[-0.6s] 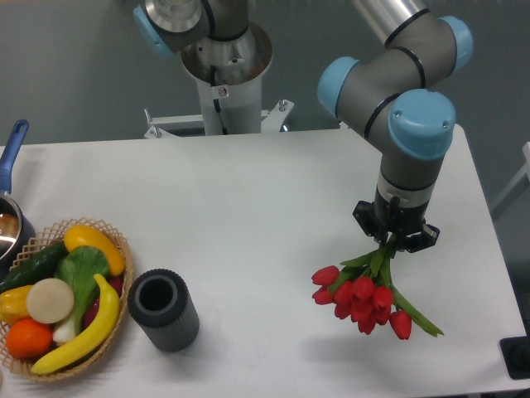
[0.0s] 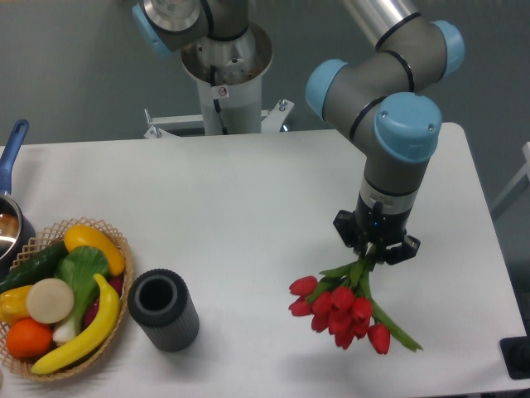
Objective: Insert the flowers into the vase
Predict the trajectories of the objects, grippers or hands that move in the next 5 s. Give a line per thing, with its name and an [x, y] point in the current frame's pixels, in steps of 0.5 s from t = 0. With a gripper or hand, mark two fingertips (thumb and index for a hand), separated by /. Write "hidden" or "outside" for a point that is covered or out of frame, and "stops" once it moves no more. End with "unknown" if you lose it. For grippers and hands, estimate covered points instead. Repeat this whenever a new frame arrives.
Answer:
red tulip bouquet: [344, 307] [266, 326] [187, 346] [137, 330] [112, 297] [99, 300] [91, 312] [93, 302] [96, 292] [112, 290] [132, 290]
gripper: [367, 261]/[367, 261] [304, 308]/[304, 308] [227, 338]/[227, 338] [147, 332]/[147, 332] [125, 297]/[125, 297] [115, 302]/[115, 302] [107, 316]/[107, 316] [112, 312]/[110, 310] [116, 298]/[114, 294] [136, 310]/[125, 294] [176, 302]/[145, 259]

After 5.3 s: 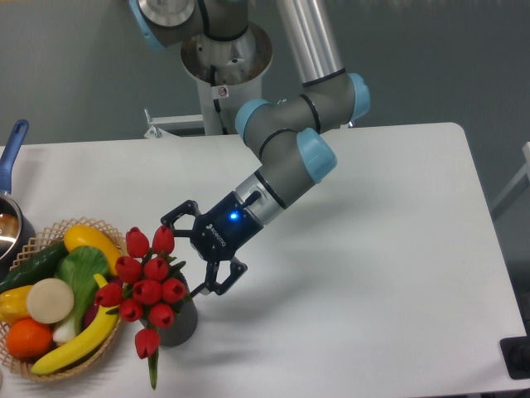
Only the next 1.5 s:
red tulip bouquet: [146, 290] [143, 290] [149, 281] [170, 247]
dark gray cylindrical vase: [164, 310] [164, 310] [168, 301] [183, 270]
human hand: outside outside [141, 348]/[201, 318] [161, 294]/[213, 275]
gripper: [188, 297]/[155, 255] [211, 290]/[176, 250] [318, 268]/[272, 237] [389, 251]/[342, 235]

